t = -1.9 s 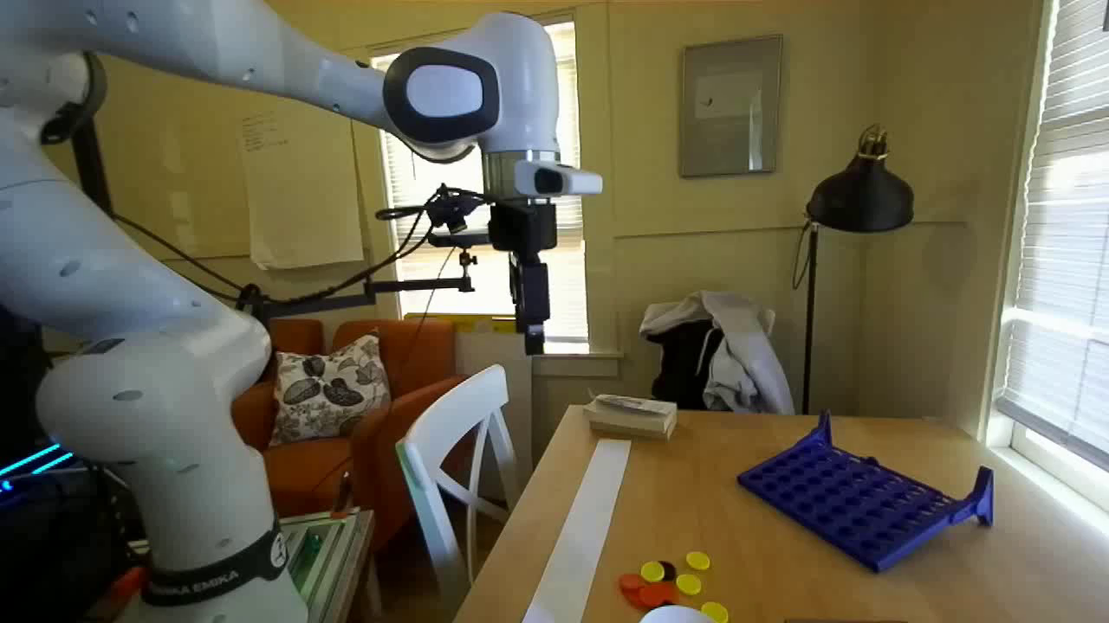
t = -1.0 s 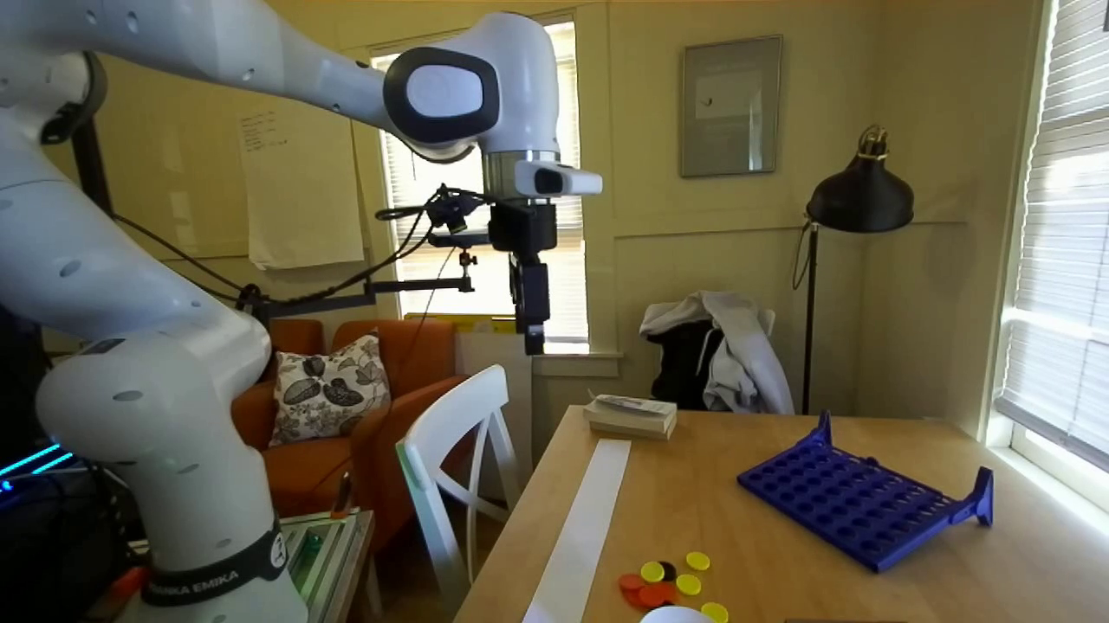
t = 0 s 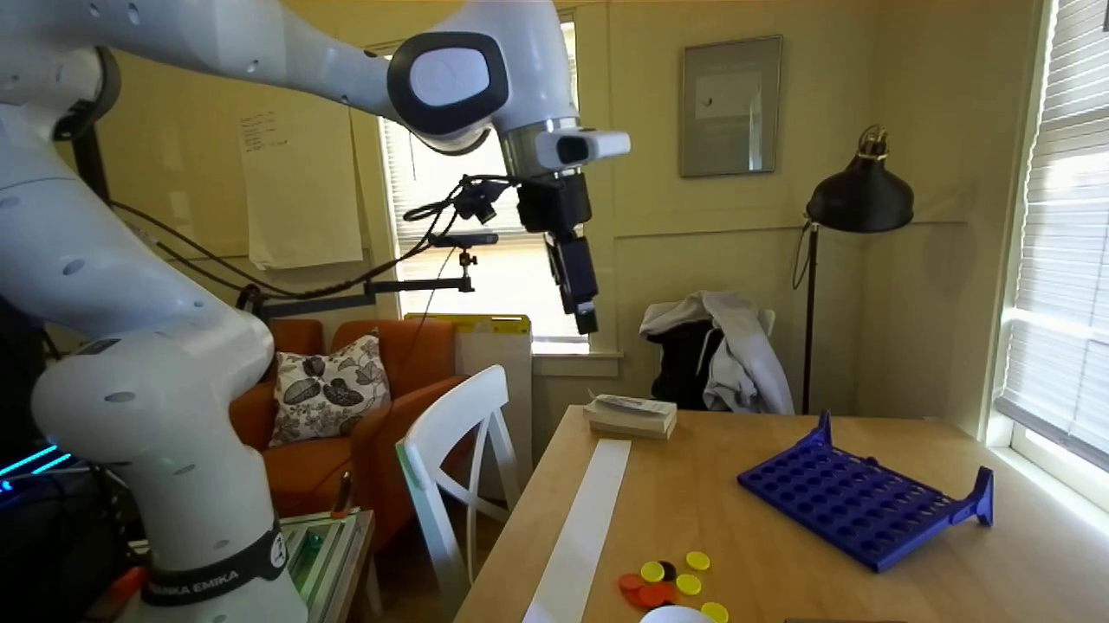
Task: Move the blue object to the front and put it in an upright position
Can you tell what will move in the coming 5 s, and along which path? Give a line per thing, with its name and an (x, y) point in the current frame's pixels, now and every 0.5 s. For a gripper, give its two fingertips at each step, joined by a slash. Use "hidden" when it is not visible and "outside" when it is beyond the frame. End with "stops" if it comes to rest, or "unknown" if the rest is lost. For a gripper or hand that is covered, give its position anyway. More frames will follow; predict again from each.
gripper: (590, 332)/(576, 315) (684, 311)/(658, 296) (772, 362)/(735, 339) (826, 405)/(780, 376) (830, 404)/(784, 375) (862, 375)/(792, 357) (905, 404)/(816, 383) (909, 440)/(825, 412) (920, 459)/(836, 427) (930, 463)/(846, 432) (941, 491)/(859, 459)

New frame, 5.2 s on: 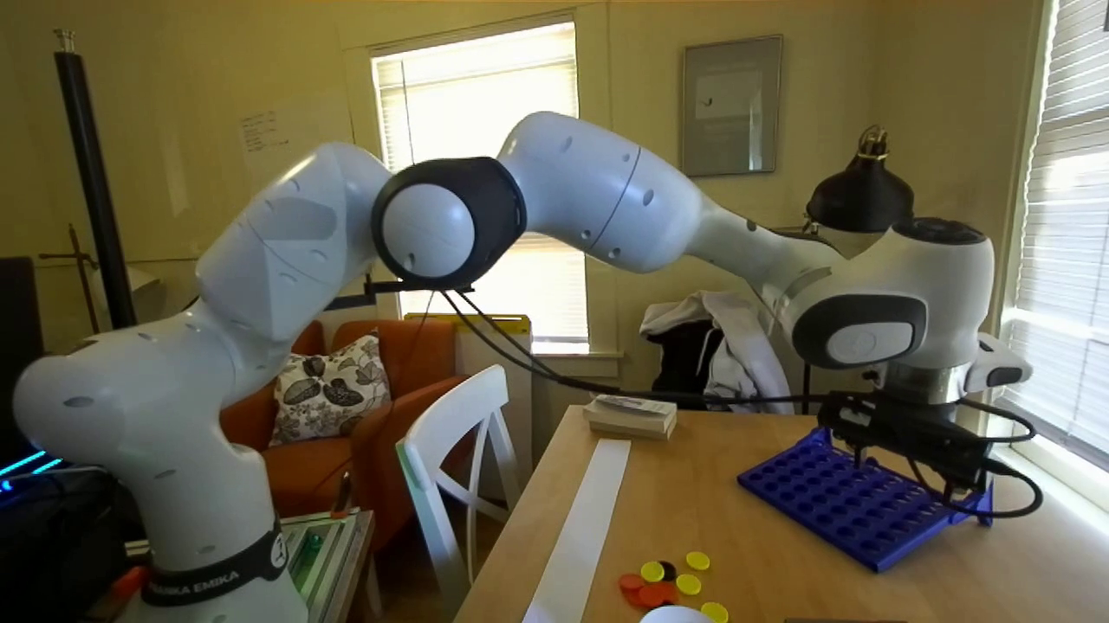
gripper: (946, 502)/(864, 469) (939, 528)/(862, 491) (939, 549)/(865, 507) (922, 555)/(854, 511) (910, 559)/(847, 514) (900, 559)/(838, 515) (898, 564)/(850, 529) (901, 538)/(841, 501) (884, 531)/(854, 516) (876, 540)/(872, 538) (870, 553)/(867, 551)

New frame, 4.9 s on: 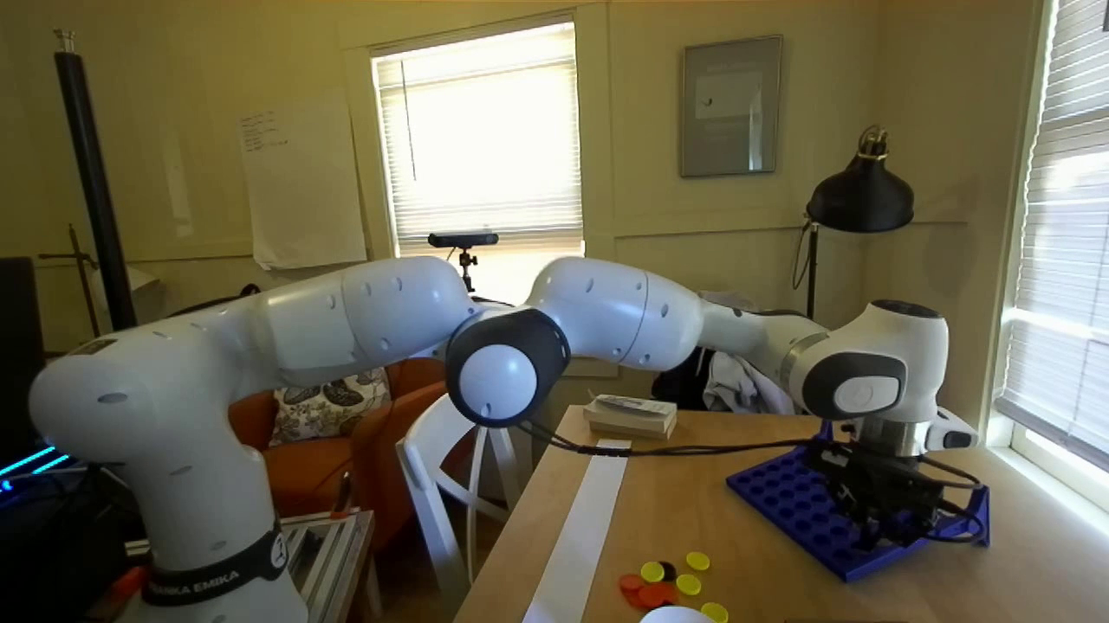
blue Connect Four grid: (844, 502) (839, 508) (839, 509) (839, 509) (839, 509) (839, 509) (839, 509) (839, 509) (835, 508) (821, 493) (799, 469)
gripper: (872, 551)/(868, 549) (850, 554)/(846, 552) (880, 515)/(846, 501) (934, 539)/(862, 497) (908, 562)/(842, 509) (886, 581)/(827, 526) (876, 576)/(820, 522) (880, 579)/(826, 523) (873, 573)/(827, 514) (860, 567)/(836, 532) (852, 557)/(842, 540)

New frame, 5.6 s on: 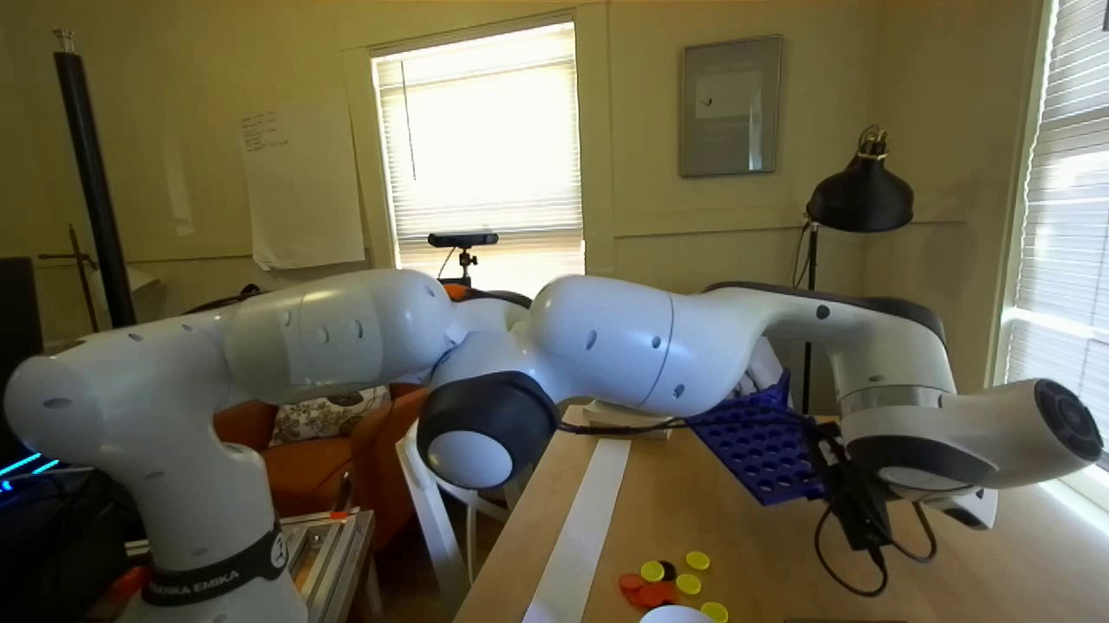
blue Connect Four grid: (773, 440) (742, 441) (710, 442) (679, 444) (658, 456) (653, 458) (650, 457) (647, 452) (645, 450) (635, 452) (622, 455)
long white strip: (580, 536) (580, 536) (580, 536) (580, 536) (580, 536) (580, 536) (580, 536) (578, 536) (576, 536) (568, 536) (556, 537)
gripper: (813, 504)/(806, 488) (764, 484)/(760, 467) (722, 479)/(722, 463) (694, 476)/(695, 461) (676, 489)/(678, 476) (672, 490)/(674, 477) (669, 490)/(671, 477) (660, 481)/(663, 469) (657, 476)/(661, 464) (654, 472)/(658, 462) (636, 479)/(639, 469)

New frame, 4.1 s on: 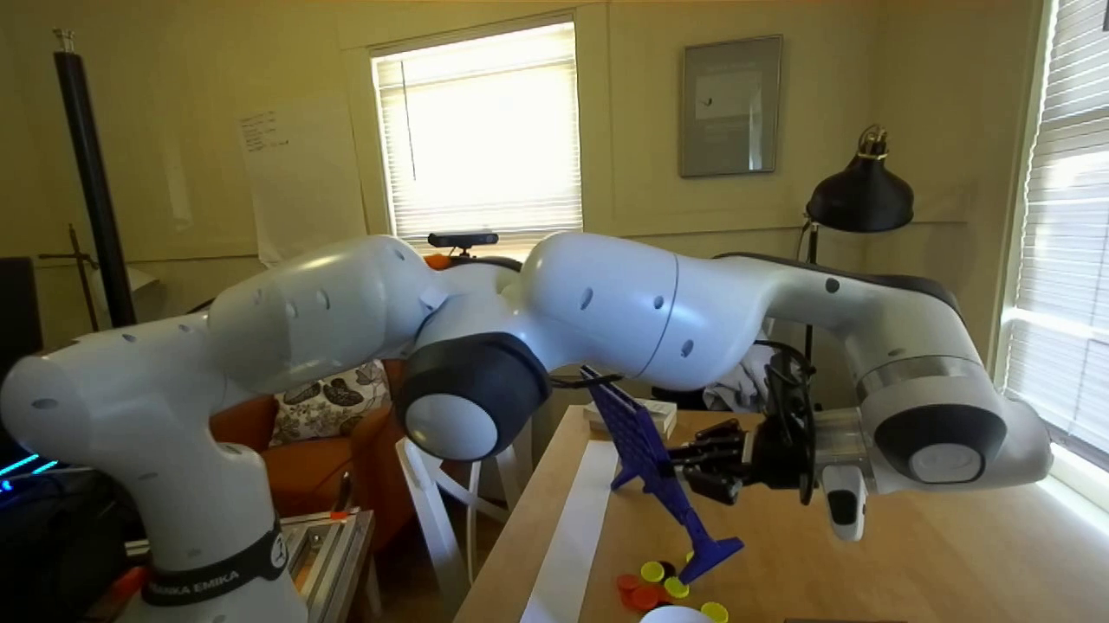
blue Connect Four grid: (645, 450) (632, 453) (619, 456) (614, 457) (624, 463) stops
long white strip: (575, 536) (565, 536) (553, 538) stops
red discs: (639, 594) (639, 594) (636, 594) (636, 594) (621, 600) (616, 601) stops
gripper: (658, 474)/(662, 463) (649, 474)/(653, 464) (633, 479)/(636, 469) (631, 484)/(635, 470) (637, 505)/(645, 471) (645, 527)/(651, 488) (688, 549)/(677, 503) (776, 561)/(736, 506) (860, 531)/(796, 485) (894, 462)/(825, 432) (887, 408)/(821, 384)

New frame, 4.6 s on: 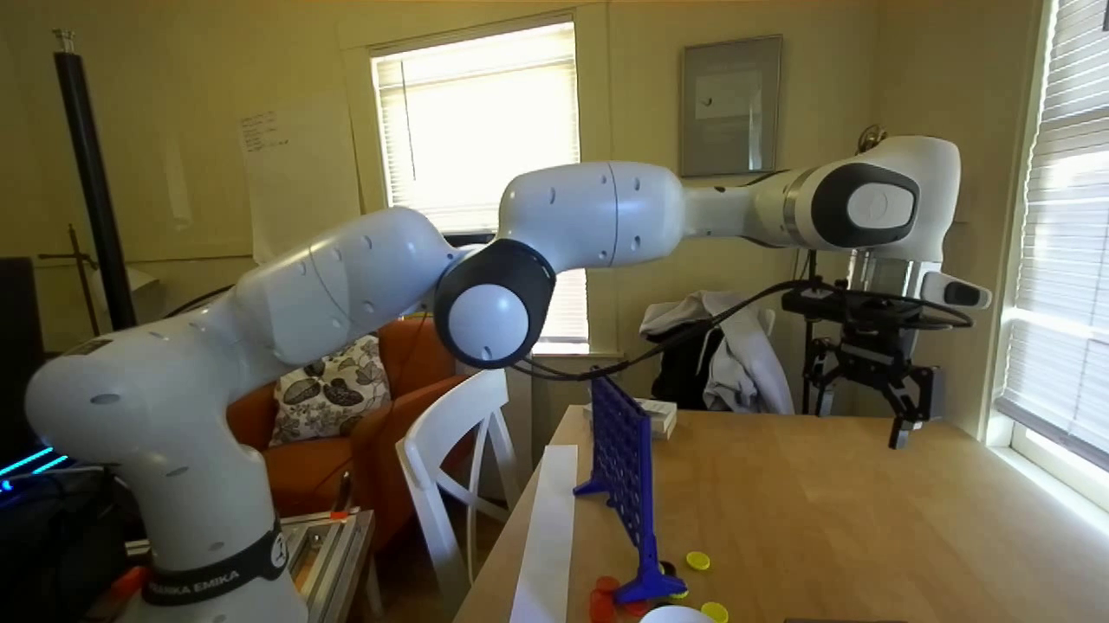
gripper: (896, 448)/(827, 420) (883, 400)/(818, 377) (881, 396)/(817, 373) (855, 405)/(797, 382) (839, 405)/(785, 382) (837, 399)/(785, 378) (832, 415)/(781, 392) (798, 408)/(757, 382) (773, 369)/(736, 351) (750, 337)/(719, 323) (737, 307)/(706, 299)

